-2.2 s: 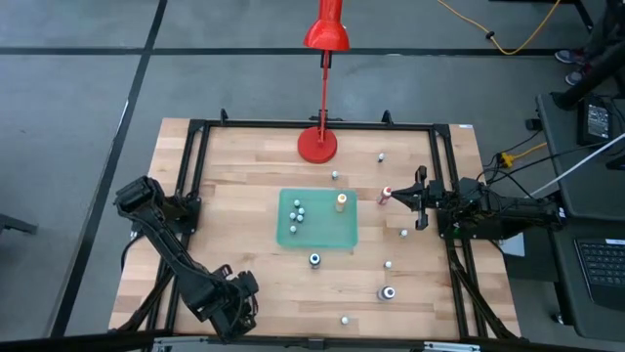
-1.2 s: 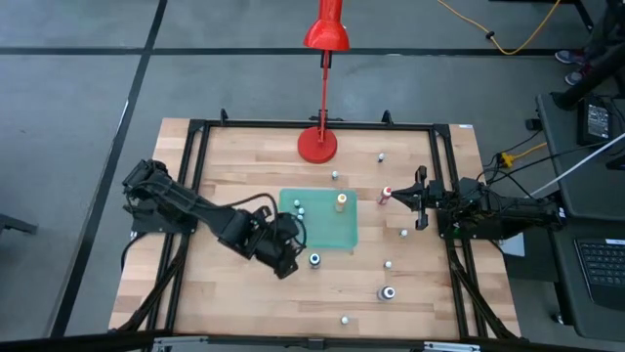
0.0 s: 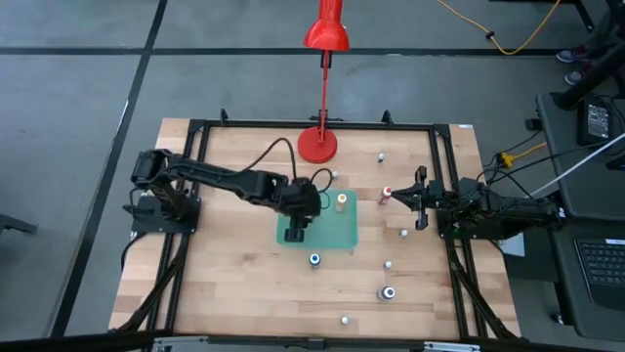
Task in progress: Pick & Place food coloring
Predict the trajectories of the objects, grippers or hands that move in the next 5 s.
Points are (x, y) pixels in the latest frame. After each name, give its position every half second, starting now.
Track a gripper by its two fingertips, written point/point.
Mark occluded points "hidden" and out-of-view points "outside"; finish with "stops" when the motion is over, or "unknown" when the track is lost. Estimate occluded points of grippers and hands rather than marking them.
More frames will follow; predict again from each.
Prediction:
robot's left gripper: (313, 211)/(312, 221) (321, 197)/(320, 206) (327, 198)/(326, 206) (322, 196)/(322, 204) (322, 196)/(321, 204) (326, 197)/(325, 206) (327, 198)/(325, 209) (327, 192)/(323, 205) (304, 241)/(296, 253) (310, 242)/(307, 256) (311, 247)/(311, 262)

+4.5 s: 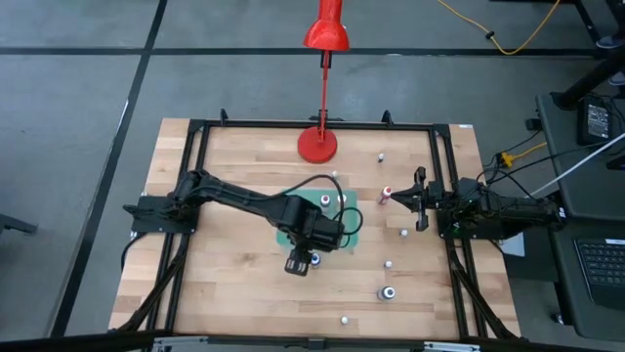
robot's left gripper: (310, 242)/(307, 256) (311, 247)/(311, 262) (313, 253)/(313, 267) (315, 250)/(315, 264) (316, 254)/(316, 267) (324, 259)/(324, 270) (333, 222)/(334, 232) (341, 210)/(342, 219) (344, 216)/(343, 225) (345, 214)/(345, 226) (344, 210)/(344, 224)

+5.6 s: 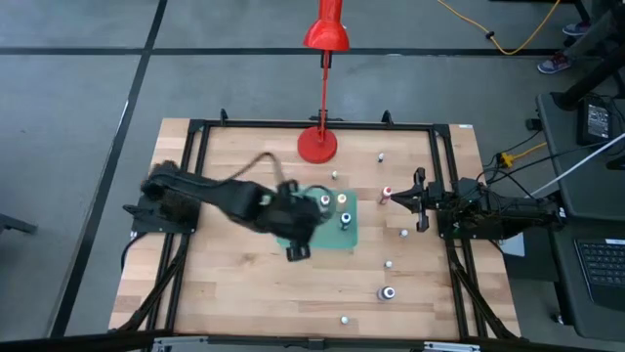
robot's left gripper: (309, 214)/(312, 229) (296, 197)/(296, 209) (288, 195)/(288, 205) (288, 196)/(288, 206) (286, 197)/(287, 206) (284, 193)/(285, 203) (284, 199)/(285, 209) (284, 205)/(284, 215) stops
robot's right gripper: (391, 198)/(391, 196) (392, 196)/(391, 195) (393, 207)/(391, 196) (382, 280)/(371, 264) (372, 307)/(360, 292) (362, 319)/(347, 297) (351, 325)/(338, 303) (345, 328)/(336, 309) (345, 329)/(339, 313) stops

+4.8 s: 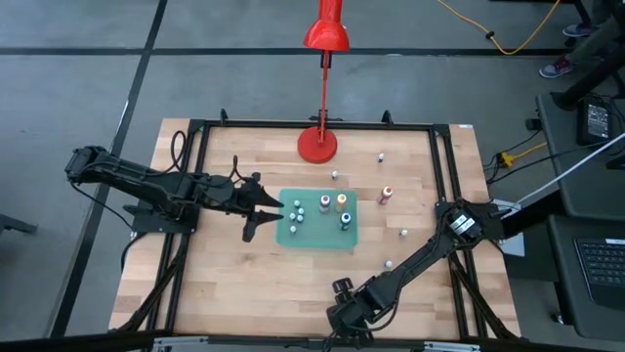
robot's right gripper: (345, 327)/(340, 312) (345, 328)/(340, 313) (342, 328)/(339, 318) (345, 327)/(342, 317) (343, 324)/(340, 313) (346, 327)/(342, 317) (345, 325)/(343, 317) (344, 323)/(343, 318) (341, 290)/(340, 285) (316, 239)/(315, 235) (308, 231)/(307, 228)

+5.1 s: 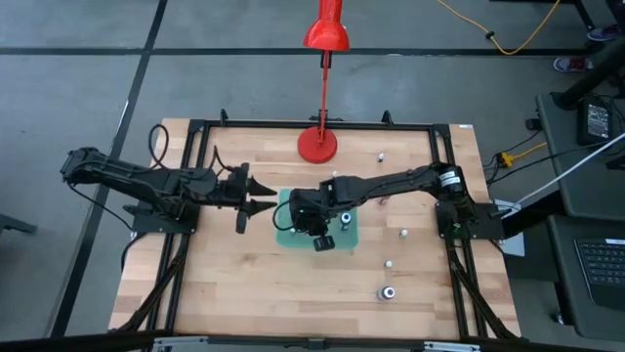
robot's right gripper: (306, 232)/(305, 228) (303, 228)/(302, 224) (304, 229)/(304, 225) (304, 229)/(303, 225) (303, 230)/(302, 224) (301, 226)/(300, 219) (323, 225)/(323, 217) (361, 269)/(361, 260) (374, 289)/(376, 280) (380, 289)/(388, 271) (382, 298)/(392, 278)

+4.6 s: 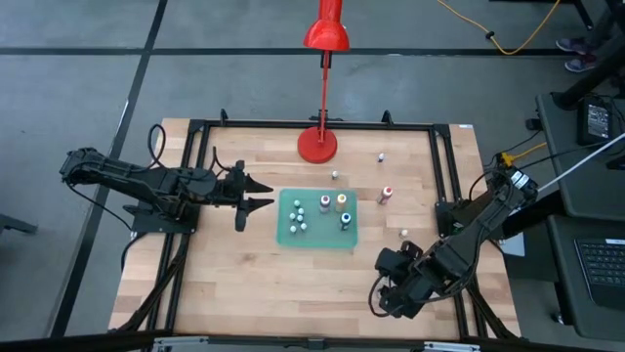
purple food coloring bottle: hidden (386, 293) (385, 293) (383, 294) (377, 306) hidden hidden hidden hidden hidden hidden
robot's left gripper: (274, 191)/(275, 201) (273, 188)/(274, 198) (272, 187)/(274, 197) (272, 186)/(274, 195) (272, 185)/(274, 195) (272, 185)/(274, 195) (272, 185)/(274, 194) (270, 179)/(273, 188) stops
robot's right gripper: (380, 292)/(388, 272) (383, 298)/(393, 279) (382, 300)/(392, 284) (381, 300)/(387, 289) (377, 313)/(381, 302) (357, 270)/(360, 259) (328, 238)/(329, 227) (327, 227)/(327, 217) (328, 224)/(328, 214) (330, 226)/(331, 217) (329, 220)/(331, 211)

